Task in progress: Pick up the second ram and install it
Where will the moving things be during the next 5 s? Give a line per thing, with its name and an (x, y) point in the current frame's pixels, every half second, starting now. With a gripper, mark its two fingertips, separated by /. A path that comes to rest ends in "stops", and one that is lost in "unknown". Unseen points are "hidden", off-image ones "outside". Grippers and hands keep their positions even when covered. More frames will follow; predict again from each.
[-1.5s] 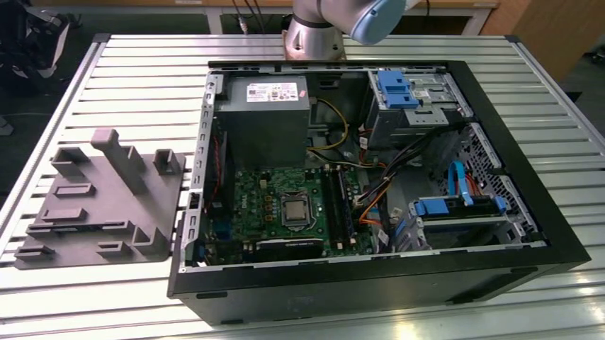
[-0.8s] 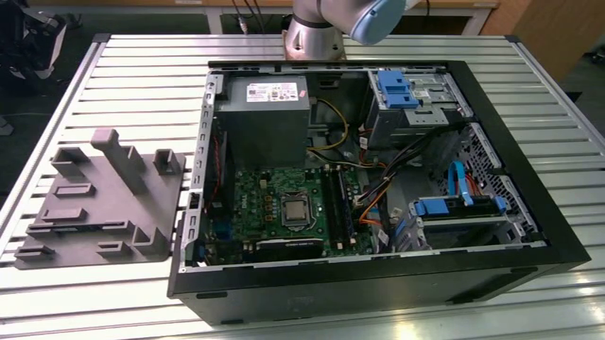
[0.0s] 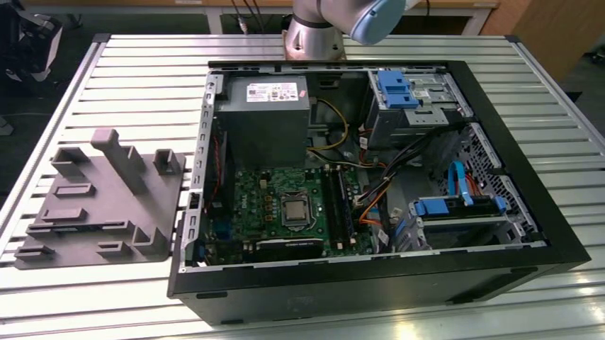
gripper: (35, 95)/(18, 88) (34, 97)/(17, 90) (32, 99)/(15, 92) (31, 101)/(14, 93) (30, 103)/(13, 95) (29, 104)/(12, 97) (27, 106)/(10, 98) (26, 108)/(9, 100) (25, 109)/(8, 102) stops

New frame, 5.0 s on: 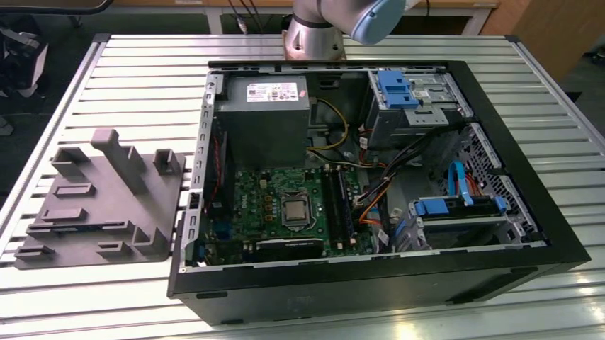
gripper: (23, 112)/(6, 105) (21, 114)/(4, 107) (20, 116)/(3, 108) (19, 117)/(2, 110) (17, 119)/(0, 111) (16, 120)/(0, 113) (14, 122)/(0, 114) (13, 124)/(0, 116) (12, 126)/(0, 118) stops

